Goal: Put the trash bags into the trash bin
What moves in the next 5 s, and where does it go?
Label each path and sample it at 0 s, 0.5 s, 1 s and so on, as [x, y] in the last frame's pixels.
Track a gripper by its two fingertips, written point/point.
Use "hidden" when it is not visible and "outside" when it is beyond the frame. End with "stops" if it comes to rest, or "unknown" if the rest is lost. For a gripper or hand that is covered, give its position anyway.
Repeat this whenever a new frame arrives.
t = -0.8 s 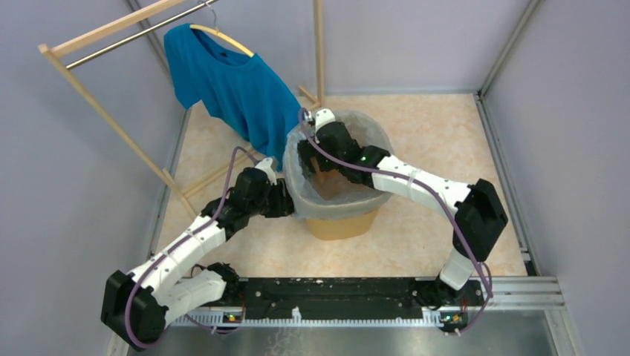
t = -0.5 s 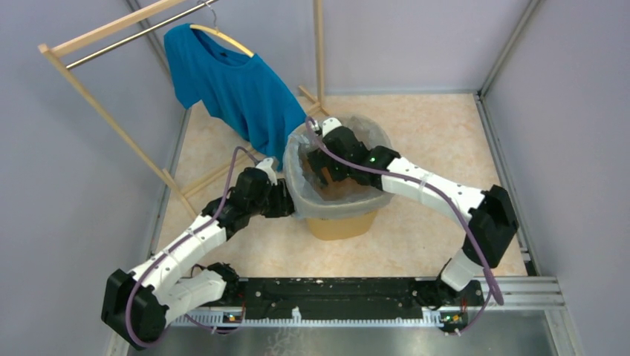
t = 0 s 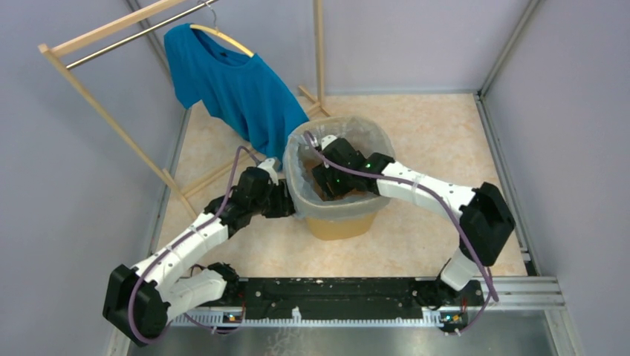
yellow trash bin: [340, 178] [342, 179] [341, 178] [342, 178] [343, 177] [344, 177] [354, 175] [383, 164] [384, 163] [385, 157] [386, 133]
translucent trash bag: [339, 168] [341, 169] [340, 168] [341, 168] [342, 167] [343, 167] [353, 165] [384, 156] [385, 155] [386, 147] [387, 119]
robot's left gripper: [288, 208]/[298, 208] [287, 207]/[297, 206] [285, 208]/[296, 207] [285, 208]/[296, 207] [285, 207]/[295, 207] [280, 207]/[299, 207] [295, 203]/[312, 203] [320, 191]/[342, 193] [284, 182]/[309, 185] [261, 179]/[289, 181] [253, 185]/[281, 186]
robot's right gripper: [324, 194]/[341, 184] [323, 202]/[336, 195] [322, 198]/[337, 190] [319, 196]/[334, 189] [317, 193]/[335, 184] [314, 170]/[337, 161] [353, 137]/[384, 124] [406, 182]/[438, 170] [383, 229]/[409, 221] [362, 201]/[386, 200] [359, 182]/[386, 186]

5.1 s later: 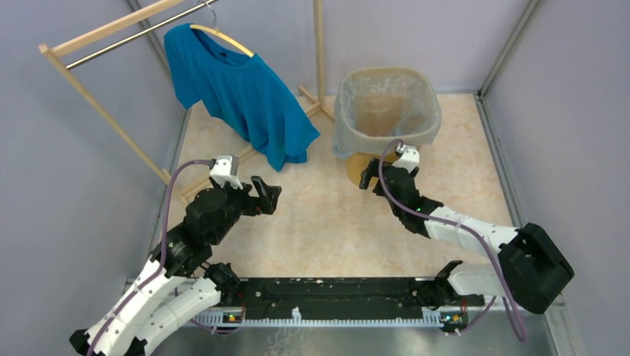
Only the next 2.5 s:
yellow trash bin: [387, 127] [384, 112] [397, 97] [391, 92] stops
translucent trash bag: [387, 111] [384, 95] [397, 79] [392, 74] stops
robot's left gripper: [252, 185]/[279, 187] [253, 188]/[280, 189] [252, 189]/[279, 191] [250, 177]/[278, 179] [219, 138]/[252, 141] [198, 137]/[232, 138]
robot's right gripper: [363, 172]/[389, 177] [362, 153]/[386, 162] [371, 141]/[395, 149] [368, 147]/[393, 151] [436, 126]/[468, 120] [438, 126]/[471, 119]

